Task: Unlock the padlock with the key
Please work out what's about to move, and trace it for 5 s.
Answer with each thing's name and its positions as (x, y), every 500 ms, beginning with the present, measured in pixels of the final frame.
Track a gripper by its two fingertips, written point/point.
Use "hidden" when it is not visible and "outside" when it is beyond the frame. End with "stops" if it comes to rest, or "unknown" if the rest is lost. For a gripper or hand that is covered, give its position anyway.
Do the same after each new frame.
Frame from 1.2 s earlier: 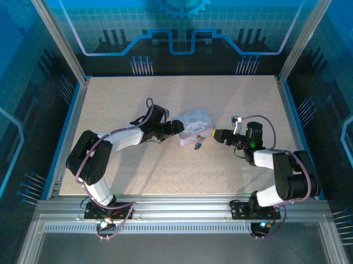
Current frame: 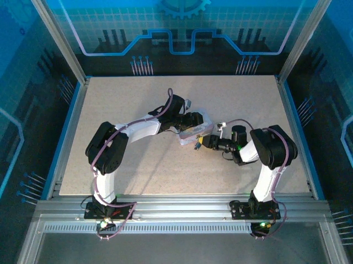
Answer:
small blue padlock with key: (198, 145) (198, 145) (198, 145) (197, 145) (197, 144) (197, 143) (198, 142) (202, 143) (209, 152) (212, 161) (213, 161)
robot's left gripper: (193, 125)/(202, 122) (194, 125)/(202, 122) (194, 125)/(202, 122) (194, 125)/(202, 122) (193, 124)/(202, 121) (192, 125)/(201, 122) (191, 126)/(200, 123) (187, 126)/(198, 122) (169, 124)/(181, 120) (161, 127)/(173, 123) (147, 126)/(161, 119)
robot's right gripper: (199, 139)/(203, 140) (199, 138)/(201, 139) (199, 140)/(201, 140) (198, 140)/(199, 140) (199, 139)/(199, 139) (200, 139)/(200, 139) (202, 138)/(202, 138) (207, 140)/(207, 140) (213, 146)/(213, 146) (214, 158)/(215, 158) (218, 147)/(222, 149)

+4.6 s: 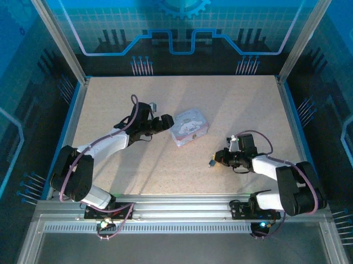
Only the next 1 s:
robot's left gripper: (159, 127)/(172, 122) (140, 126)/(154, 117) (114, 129)/(131, 123)
robot's right gripper: (214, 158)/(214, 158) (222, 142)/(227, 144) (241, 129)/(260, 132)

